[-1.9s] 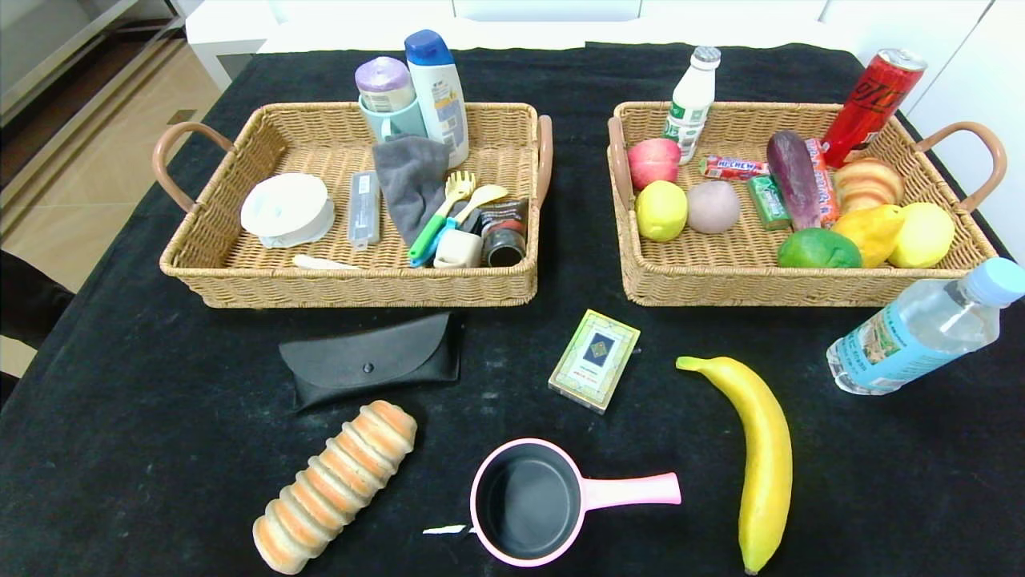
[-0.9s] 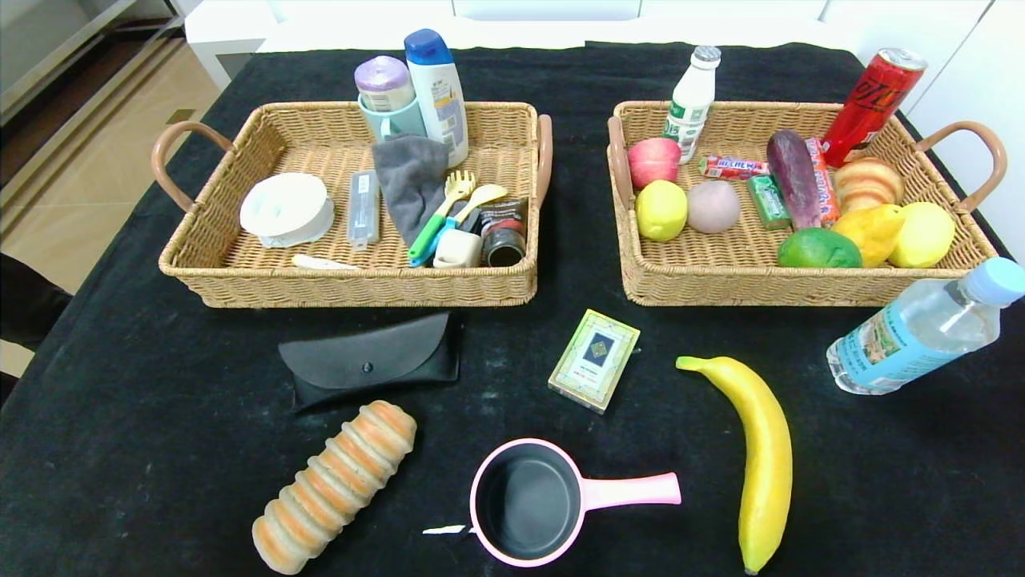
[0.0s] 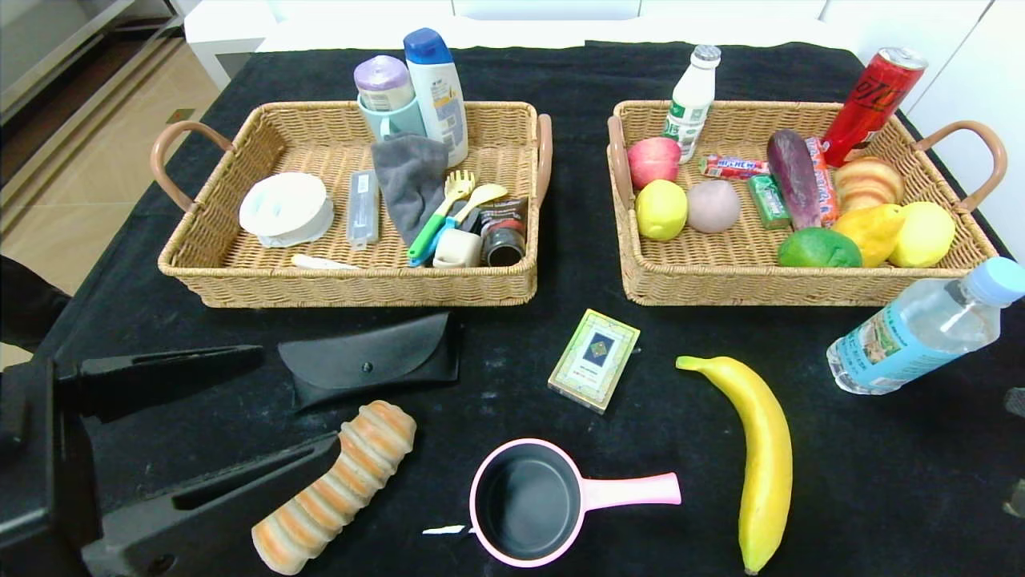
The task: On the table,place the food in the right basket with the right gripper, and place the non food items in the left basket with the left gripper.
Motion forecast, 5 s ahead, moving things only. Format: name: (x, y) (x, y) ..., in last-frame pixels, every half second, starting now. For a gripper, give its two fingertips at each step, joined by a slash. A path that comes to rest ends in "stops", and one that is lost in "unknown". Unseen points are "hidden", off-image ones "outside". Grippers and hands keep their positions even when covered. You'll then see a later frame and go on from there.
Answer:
water bottle with blue label: (919, 332) (919, 332) (919, 332) (919, 332) (919, 332) (919, 332) (919, 332) (919, 332) (919, 332) (927, 320) (929, 209)
robot's left gripper: (256, 356)/(321, 446) (272, 357)/(341, 443) (271, 353)/(339, 439) (283, 362)/(350, 456) (284, 363)/(352, 456) (284, 363)/(352, 456) stops
robot's right gripper: outside/(1018, 399) (1002, 486)/(1000, 399) outside (1002, 404)/outside (920, 375)/(1023, 373) (905, 321)/(1008, 328) (888, 306)/(988, 316) (904, 312)/(963, 317) (901, 313)/(959, 318) (907, 303)/(967, 306) (942, 201)/(1005, 206)

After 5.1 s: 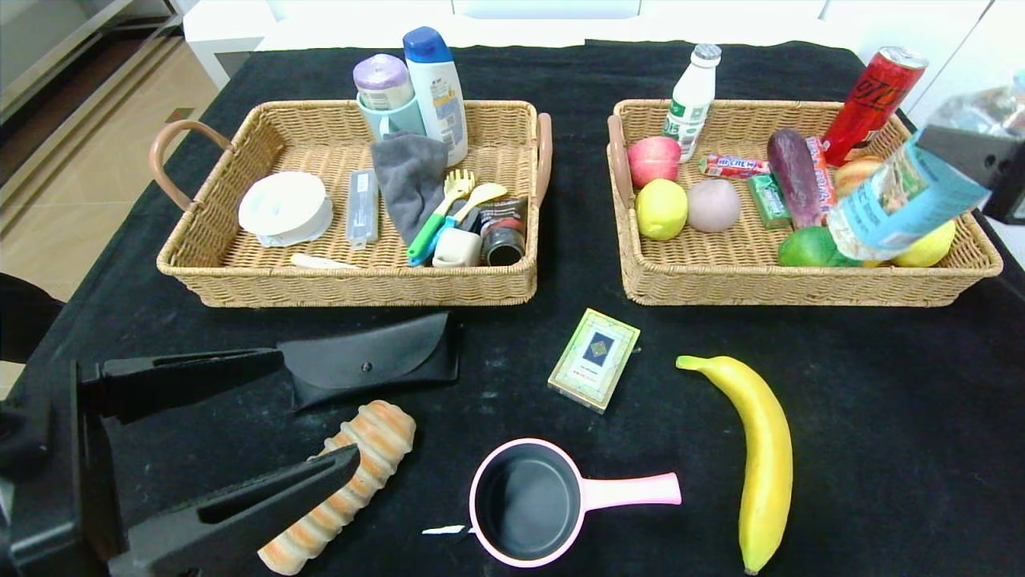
water bottle with blue label: (929, 173) (853, 117) (801, 93) (787, 116) (776, 135) (769, 150) stops
robot's right gripper: (933, 154)/(996, 160) (842, 56)/(901, 63) (778, 72)/(830, 76) (767, 97)/(817, 100) (759, 99)/(828, 103) (762, 118)/(846, 121) (787, 208)/(885, 199) (796, 317)/(899, 313) (763, 380)/(866, 378) (741, 419)/(841, 415) (730, 431)/(829, 427)

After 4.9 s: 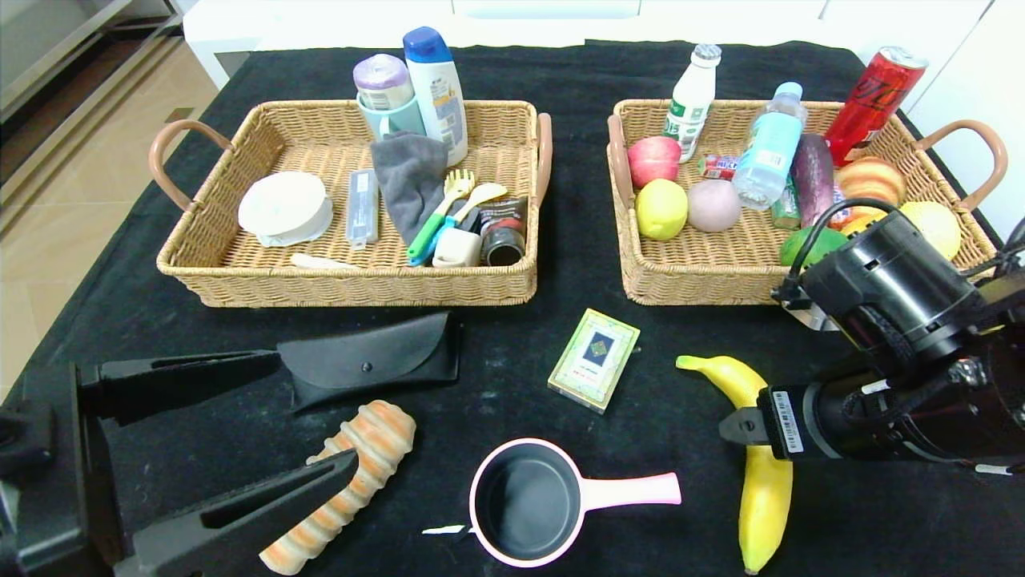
yellow banana: (762, 455) (762, 455) (764, 455) (772, 457) (772, 455) (782, 436) (802, 354) (776, 228) (757, 157) (749, 141) (729, 159)
robot's right gripper: (731, 430)/(829, 426) (725, 430)/(822, 427) (747, 435)/(801, 433) (756, 438)/(788, 436) (755, 435)/(787, 434) (762, 420)/(796, 419) (789, 337)/(823, 342) (768, 209)/(799, 221) (745, 152)/(773, 164) (737, 138)/(764, 150) (732, 142)/(768, 158)

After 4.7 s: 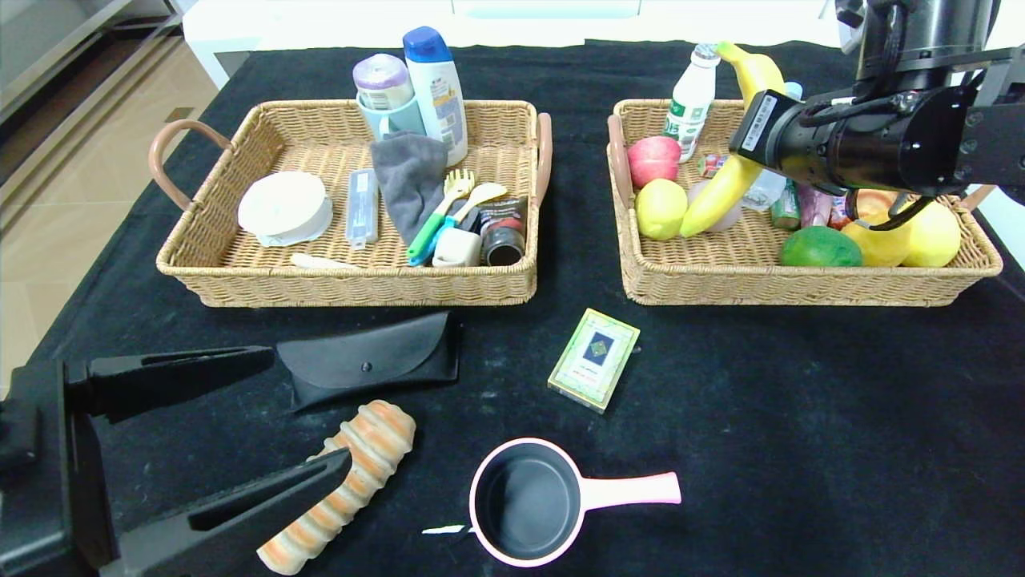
yellow banana: (746, 138) (713, 177) (694, 201) stops
robot's left gripper: (270, 361)/(338, 463) (271, 361)/(339, 464) (270, 361)/(338, 464) (261, 356)/(328, 458) (278, 367)/(346, 468) (278, 372)/(345, 475) (268, 362)/(342, 458) (248, 364)/(334, 444) (243, 363)/(334, 428) (250, 342)/(339, 403) (333, 379)/(429, 432)
robot's right gripper: (739, 141)/(765, 153) (725, 139)/(776, 161) (710, 143)/(778, 169) (673, 182)/(754, 196) (642, 269)/(716, 248) (679, 382)/(727, 306) (706, 453)/(748, 356) (715, 458)/(760, 366) (735, 443)/(780, 352) (739, 433)/(787, 346) (749, 429)/(796, 339)

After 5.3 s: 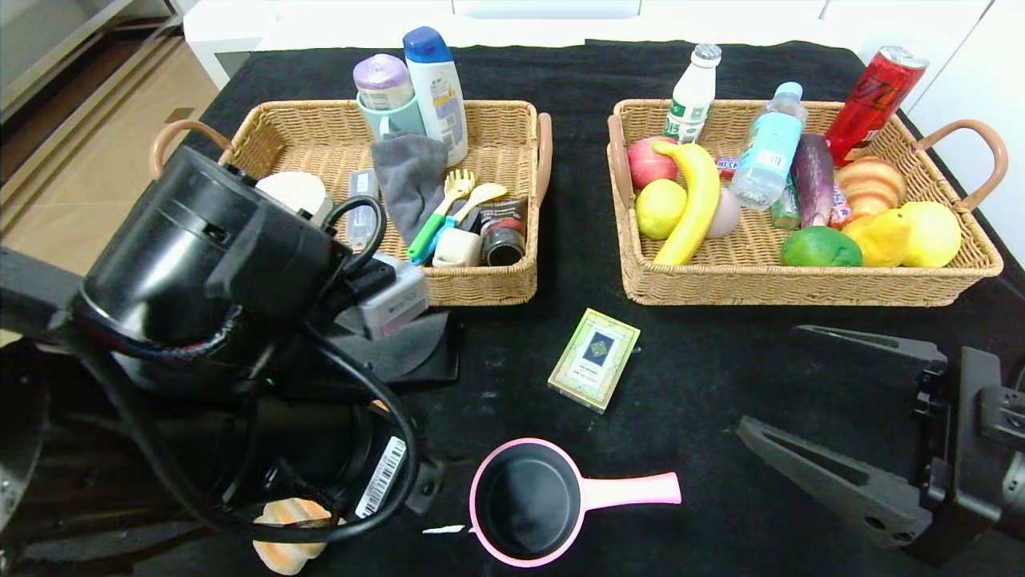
small pink saucepan: (548, 500) (548, 500) (548, 500) (548, 500) (548, 500) (544, 508) (537, 526) (538, 526) (531, 524) (511, 502) (476, 413)
robot's left gripper: (363, 408)/(459, 463) (397, 430)/(490, 497) (422, 439)/(511, 507) (433, 447)/(519, 513) (443, 452)/(523, 515) (470, 475)/(494, 495) (479, 482)/(486, 488) (479, 484)/(486, 489) (473, 481)/(480, 487) (452, 457)/(460, 462) (416, 390)/(425, 393)

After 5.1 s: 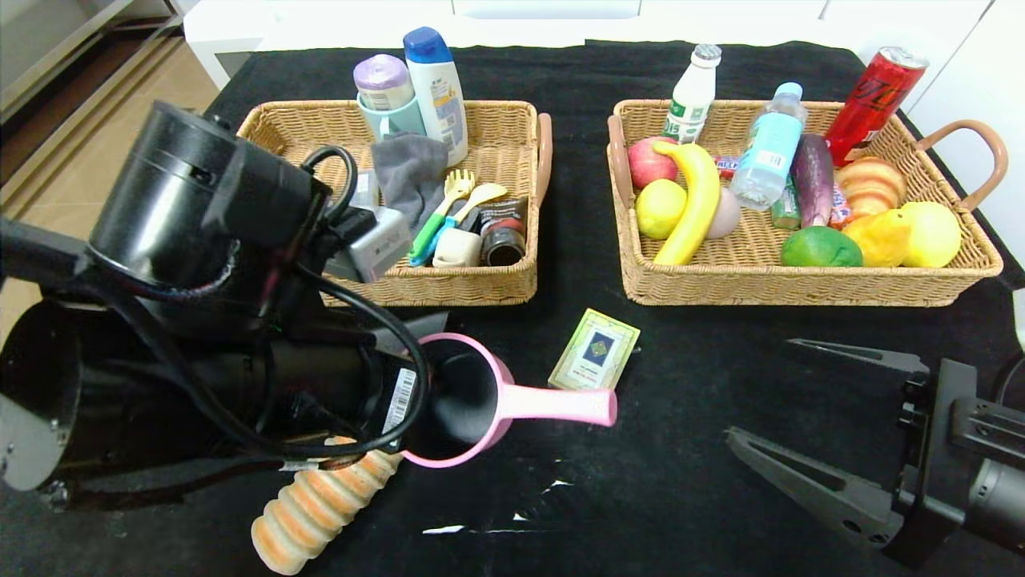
small pink saucepan: (471, 401) (429, 309) (394, 227) (408, 209) (423, 192) (436, 180) (443, 186) stops
robot's left gripper: (413, 377)/(421, 379) (366, 307)/(375, 308) (334, 229)/(342, 228) (349, 179)/(356, 178) (368, 179)/(375, 178) (368, 181)/(396, 178) (354, 192)/(417, 192) (355, 187)/(437, 188) (426, 253)/(514, 273) (487, 300)/(573, 337) (540, 310)/(627, 358)
robot's right gripper: (739, 435)/(791, 350) (739, 436)/(791, 351) (740, 435)/(792, 349) (741, 434)/(793, 349) (742, 433)/(793, 348) (742, 434)/(794, 347) (741, 434)/(793, 348) (741, 428)/(797, 344) (757, 414)/(813, 329) (801, 390)/(855, 300) (821, 382)/(873, 291)

